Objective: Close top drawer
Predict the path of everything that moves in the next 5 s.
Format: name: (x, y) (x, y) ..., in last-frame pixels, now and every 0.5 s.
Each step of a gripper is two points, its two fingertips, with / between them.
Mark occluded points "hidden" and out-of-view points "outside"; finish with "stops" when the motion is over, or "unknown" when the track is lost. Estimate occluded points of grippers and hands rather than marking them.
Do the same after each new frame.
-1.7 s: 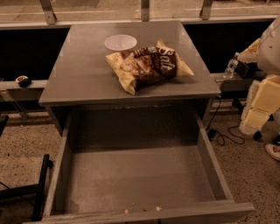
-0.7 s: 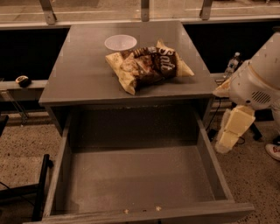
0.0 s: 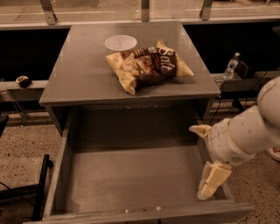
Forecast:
grey drawer with black handle: (136, 161) (136, 161) (136, 161) (136, 161) (136, 161) (136, 161) (136, 158) (136, 152) (136, 146) (135, 144) (135, 143)
robot gripper with yellow fingers: (189, 129)/(202, 197) (184, 135)/(202, 202) (179, 143)/(199, 210) (177, 152)/(197, 220) (174, 162)/(193, 222) (170, 170)/(187, 222) (170, 172)/(183, 218) (171, 169)/(180, 209) (173, 162)/(180, 199) (177, 168)/(181, 193) (180, 174)/(182, 187)

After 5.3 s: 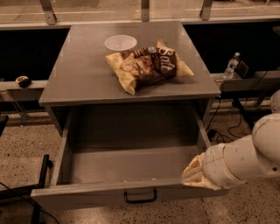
grey drawer with black handle: (135, 141) (135, 141) (135, 141) (134, 138) (134, 133) (134, 128) (134, 123) (134, 118) (134, 113) (133, 109) (133, 105)
robot gripper with yellow fingers: (182, 178)/(182, 182) (177, 187)/(177, 191) (171, 196)/(172, 200) (169, 194)/(170, 198) (169, 191)/(169, 194) (168, 183)/(168, 186) (166, 175)/(166, 179) (163, 167)/(163, 170) (160, 158)/(160, 162) (156, 152)/(156, 156) (152, 147)/(152, 150)

